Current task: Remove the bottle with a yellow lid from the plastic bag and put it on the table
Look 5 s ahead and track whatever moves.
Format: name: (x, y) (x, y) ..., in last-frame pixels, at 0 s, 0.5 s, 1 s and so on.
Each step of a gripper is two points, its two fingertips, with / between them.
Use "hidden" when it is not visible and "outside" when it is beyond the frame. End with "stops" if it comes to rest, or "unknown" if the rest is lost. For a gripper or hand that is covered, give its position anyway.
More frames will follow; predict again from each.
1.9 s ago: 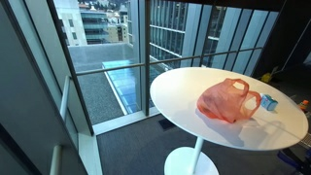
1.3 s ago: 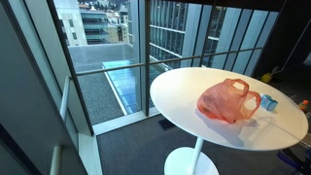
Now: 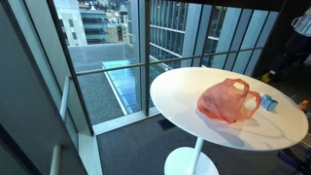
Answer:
gripper: (286, 75)/(271, 79) (285, 78)/(270, 83) (274, 88)/(261, 93) (258, 92)/(245, 97) (241, 93)/(228, 97) (228, 91)/(216, 95) (223, 93)/(212, 97) (220, 93)/(209, 97) (217, 92)/(206, 96) (215, 93)/(205, 97) (213, 94)/(205, 97)

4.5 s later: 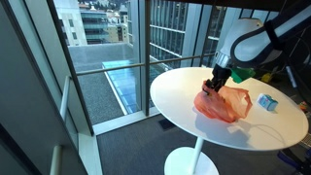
bottle with yellow lid: (207, 102) (207, 102) (207, 102) (207, 101) (208, 100) (213, 100) (220, 101) (229, 102) (234, 103) (237, 104) (239, 105)
red plastic bag: (222, 103) (222, 103) (222, 103) (222, 102) (222, 102) (226, 102) (230, 102) (233, 104) (235, 104) stops
gripper: (215, 93)/(205, 97) (213, 94)/(205, 97) (213, 94)/(205, 97) (211, 93)/(207, 95) (212, 93)/(207, 95) (216, 92)/(211, 94) (227, 92)/(222, 94) (238, 92)/(233, 95) (242, 93)/(237, 96) (246, 94)/(241, 97) (246, 96)/(241, 99)

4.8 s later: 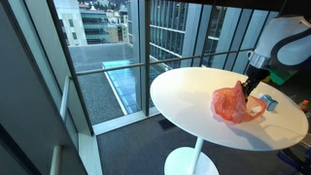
red plastic bag: (236, 105) (235, 104) (234, 104) (232, 104) (232, 104) (232, 104) (231, 103) (231, 103) (231, 102) (228, 102) (227, 102)
gripper: (246, 96)/(241, 99) (248, 96)/(240, 101) (252, 96)/(242, 102) (255, 96)/(245, 101) (254, 96)/(244, 102) (251, 95)/(241, 100) (252, 97)/(240, 101) (252, 98)/(238, 101) (248, 96)/(235, 99) (243, 98)/(236, 99) (245, 95)/(239, 97)

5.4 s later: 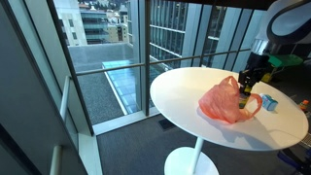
bottle with yellow lid: (244, 98) (247, 87) (253, 79) (257, 78) (258, 90) (258, 96) stops
gripper: (248, 91)/(242, 92) (253, 80)/(246, 81) (260, 68)/(253, 68) (264, 72)/(257, 72) (264, 85)/(257, 85) (265, 90)/(257, 90) (265, 90)/(258, 90) (264, 90)/(257, 91) (266, 89)/(254, 90) (267, 84)/(254, 85) (266, 79)/(254, 81)

